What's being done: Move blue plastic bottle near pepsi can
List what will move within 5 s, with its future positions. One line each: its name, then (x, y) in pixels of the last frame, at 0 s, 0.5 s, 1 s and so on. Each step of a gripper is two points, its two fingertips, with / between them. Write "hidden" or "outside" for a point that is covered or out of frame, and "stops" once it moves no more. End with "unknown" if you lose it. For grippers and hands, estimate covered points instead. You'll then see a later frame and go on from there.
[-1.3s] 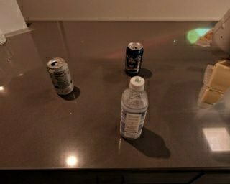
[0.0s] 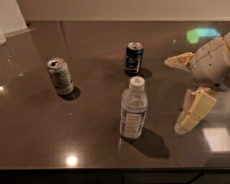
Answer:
clear plastic bottle with blue label: (134, 109) (134, 109) (134, 109) (137, 105) (139, 101) (151, 78) (157, 59) (157, 47) (152, 46) (151, 48) (153, 49)
robot gripper: (165, 62)/(178, 131) (146, 71)/(156, 139) (132, 77)/(138, 139) (132, 79)/(134, 124) (132, 81)/(131, 108) (146, 58)/(142, 84) (152, 42)/(147, 63) (151, 32)/(147, 48) (147, 33)/(143, 46) (147, 35)/(143, 46) (149, 36)/(146, 47)

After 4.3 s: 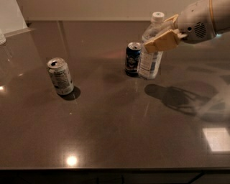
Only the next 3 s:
clear plastic bottle with blue label: (151, 47) (152, 49) (153, 52) (152, 55) (151, 57) (151, 58) (150, 59)
robot gripper: (146, 34)/(142, 46) (149, 36)/(145, 47) (149, 39)/(145, 49) (149, 43)/(145, 53) (148, 45)/(145, 55) (149, 43)/(144, 58) (151, 36)/(144, 66)

